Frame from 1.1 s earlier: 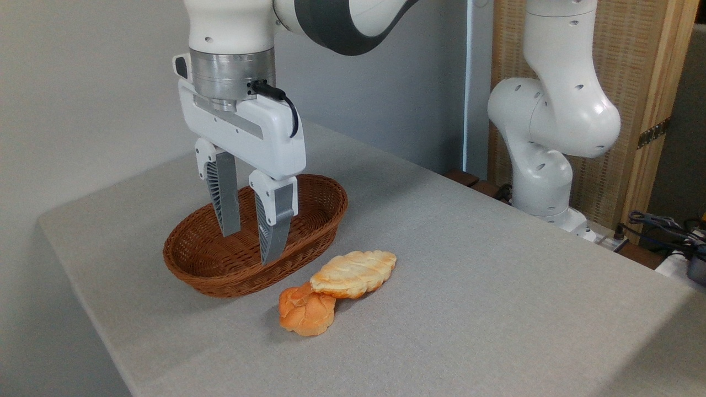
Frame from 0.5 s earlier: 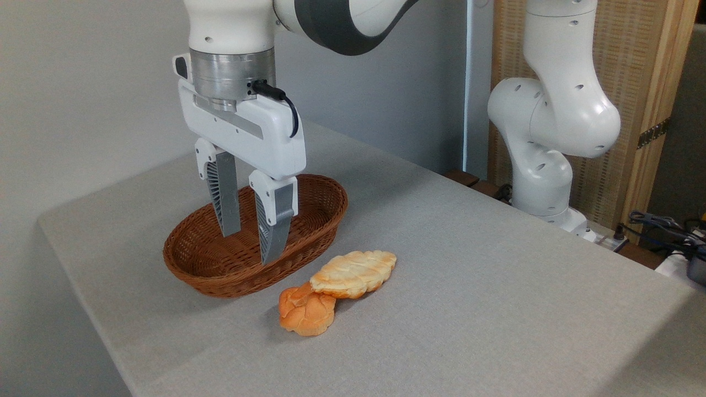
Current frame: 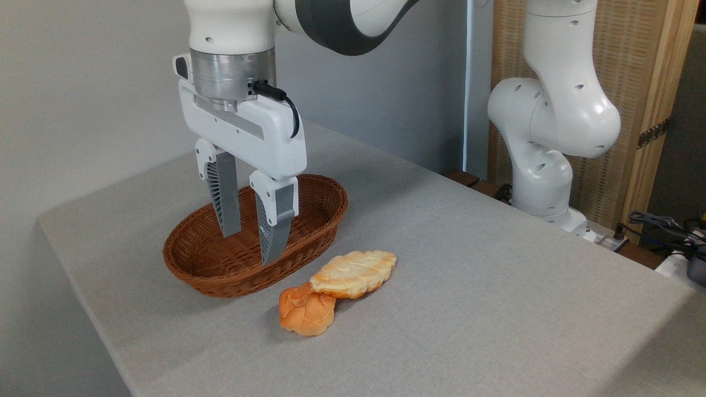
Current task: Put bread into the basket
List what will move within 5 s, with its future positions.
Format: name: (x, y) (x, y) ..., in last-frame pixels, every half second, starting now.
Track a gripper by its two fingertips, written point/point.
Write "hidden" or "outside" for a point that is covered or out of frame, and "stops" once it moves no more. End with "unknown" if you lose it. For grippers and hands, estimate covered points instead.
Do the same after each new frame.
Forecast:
oval golden pastry bread: (353, 273) (353, 273) (353, 273) (353, 273) (353, 273) (353, 273) (353, 273) (353, 273) (351, 273) (333, 257) (293, 215)
robot gripper: (232, 234)/(270, 261) (249, 237)/(288, 263) (268, 242)/(307, 267) (291, 251)/(330, 277) (314, 261)/(353, 287) (320, 265)/(355, 291) (321, 268)/(353, 294) (326, 273)/(351, 294) (326, 273)/(347, 291) (309, 253)/(327, 268) (272, 207)/(287, 220)

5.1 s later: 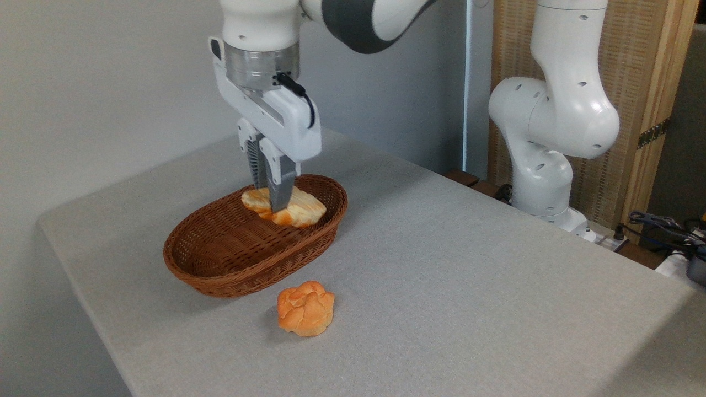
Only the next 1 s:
oval golden pastry bread: (285, 206) (259, 217) (246, 237)
robot gripper: (265, 197)/(279, 211) (239, 208)/(253, 222) (231, 219)/(252, 241)

